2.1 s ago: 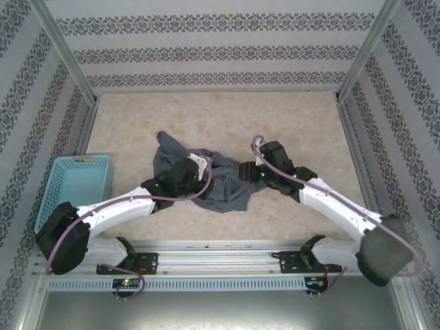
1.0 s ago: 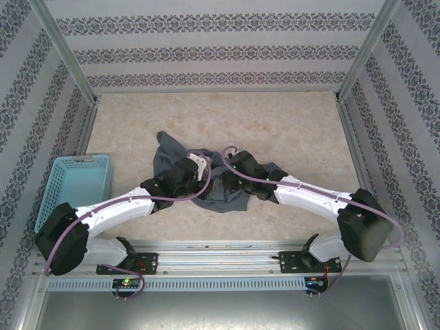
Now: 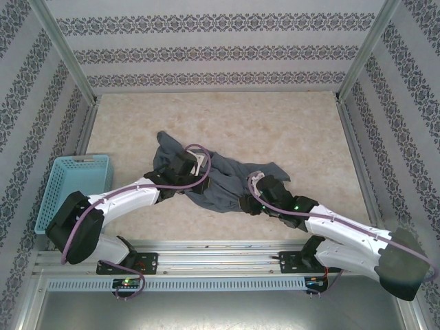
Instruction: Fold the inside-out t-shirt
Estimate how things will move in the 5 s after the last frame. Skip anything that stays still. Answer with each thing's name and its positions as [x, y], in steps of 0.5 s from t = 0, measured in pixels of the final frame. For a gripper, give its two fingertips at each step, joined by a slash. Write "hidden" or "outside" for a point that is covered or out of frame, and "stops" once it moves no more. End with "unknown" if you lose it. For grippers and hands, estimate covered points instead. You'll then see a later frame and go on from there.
robot's left gripper: [207, 181]/[207, 181] [211, 184]/[211, 184] [211, 185]/[211, 185] [210, 187]/[210, 187] [210, 187]/[210, 187] [210, 187]/[210, 187] [208, 185]/[209, 185] [204, 185]/[210, 187] [209, 187]/[217, 189] [208, 203]/[212, 204] [209, 202]/[213, 203]
robot's right gripper: [240, 200]/[247, 198] [221, 184]/[233, 179] [228, 174]/[230, 173] [221, 184]/[229, 178] [219, 192]/[225, 186] [220, 191]/[227, 185] [225, 184]/[226, 184] [224, 187]/[225, 187] [224, 199]/[226, 198] [224, 203]/[230, 199] [220, 203]/[228, 198]

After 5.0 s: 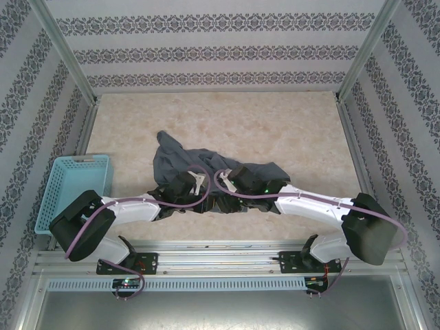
robot's left gripper: [209, 202]/[213, 202] [210, 202]/[214, 203] [210, 201]/[213, 202] [211, 201]/[213, 201] [212, 200]/[213, 200] [212, 200]/[213, 200] [212, 200]/[213, 200] [212, 199]/[213, 199] [206, 197]/[210, 199] [215, 199]/[220, 201] [216, 188]/[224, 192]
robot's right gripper: [220, 203]/[228, 198] [219, 204]/[228, 198] [223, 199]/[224, 198] [229, 208]/[232, 206] [222, 203]/[226, 200] [222, 207]/[228, 203] [226, 204]/[226, 204] [231, 203]/[231, 203] [250, 203]/[250, 202] stops

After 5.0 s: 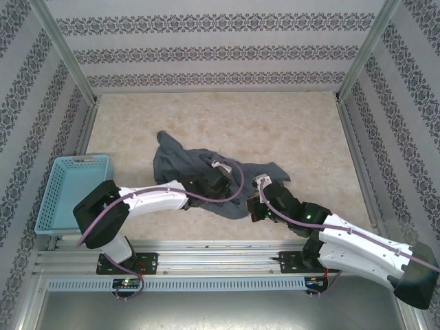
robot's left gripper: [216, 188]/[224, 192] [219, 184]/[219, 184] [219, 175]/[219, 175] [203, 169]/[203, 169] [215, 184]/[227, 189] [203, 177]/[219, 182] [208, 175]/[227, 186] [209, 158]/[209, 158] [154, 158]/[154, 158] [140, 173]/[140, 173] [132, 158]/[132, 157]
robot's right gripper: [247, 201]/[248, 201] [249, 200]/[249, 200] [250, 193]/[250, 193] [253, 181]/[254, 181] [248, 186]/[249, 186] [252, 184]/[253, 184] [228, 151]/[228, 151] [214, 139]/[214, 139] [246, 147]/[261, 147] [243, 179]/[257, 179] [259, 161]/[259, 161]

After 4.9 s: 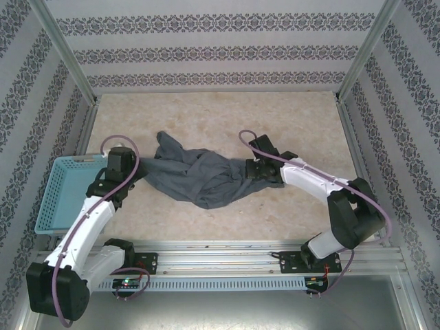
dark grey t-shirt: [205, 175] [201, 164] [203, 168] [190, 159] [164, 135] [198, 147] [215, 150] [222, 147] [228, 146] [224, 150] [222, 151]
robot's left gripper: [137, 165]/[137, 165] [108, 135]/[109, 135] [131, 170]/[131, 170] [106, 86]/[106, 86] [147, 44]/[147, 44] [231, 95]/[241, 94] [161, 146]/[187, 144] [164, 192]/[183, 187] [166, 165]/[166, 165] [137, 140]/[137, 140] [148, 140]/[163, 136]
robot's right gripper: [252, 170]/[253, 170] [294, 129]/[294, 129] [286, 187]/[286, 187] [269, 158]/[270, 158] [232, 189]/[233, 189] [230, 198]/[230, 198] [260, 166]/[260, 166] [260, 153]/[260, 153] [294, 146]/[294, 146] [300, 135]/[300, 135] [286, 127]/[287, 127]

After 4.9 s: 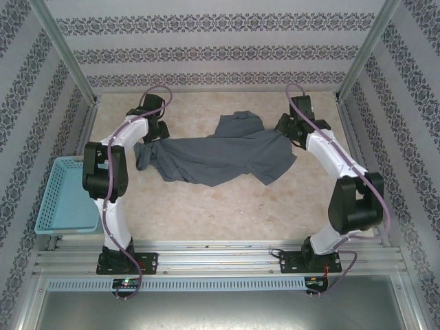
dark grey t-shirt: [222, 151] [222, 151] [222, 151] [222, 151] [223, 151] [225, 151] [225, 151] [224, 151] [223, 149] [225, 163] [221, 150]
robot's left gripper: [152, 138]/[162, 135] [164, 172]/[179, 169] [167, 176]/[183, 173] [168, 175]/[173, 174] [159, 171]/[159, 171] [148, 167]/[148, 167] [147, 166]/[147, 166] [146, 166]/[146, 166] [137, 154]/[137, 154] [117, 147]/[117, 147] [157, 111]/[157, 111]
robot's right gripper: [286, 127]/[286, 127] [286, 125]/[286, 125] [286, 127]/[286, 127] [287, 128]/[288, 128] [285, 123]/[285, 123] [292, 137]/[304, 143] [294, 154]/[305, 161] [295, 159]/[300, 162] [316, 149]/[316, 149] [341, 150]/[342, 150] [285, 103]/[286, 103]

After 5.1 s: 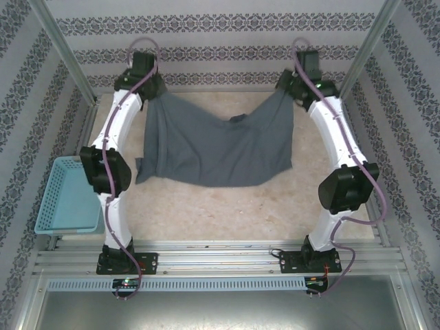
dark grey t-shirt: [219, 146] [226, 135] [232, 124] [239, 168] [233, 118] [236, 65] [232, 117] [230, 144] [229, 152] [228, 155] [229, 157]
robot's left gripper: [154, 90]/[155, 90] [112, 30]/[112, 30] [143, 130]/[143, 130] [132, 133]/[132, 133] [141, 68]/[141, 68] [112, 19]/[112, 19] [146, 139]/[146, 139] [149, 182]/[149, 182] [143, 192]/[146, 189] [141, 180]/[151, 172] [161, 134]/[173, 127]
robot's right gripper: [288, 82]/[288, 82] [355, 12]/[355, 13] [329, 114]/[329, 114] [346, 122]/[347, 122] [324, 51]/[324, 51] outside [306, 135]/[306, 135] [310, 191]/[310, 192] [316, 208]/[317, 209] [319, 190]/[329, 202] [269, 123]/[285, 129]

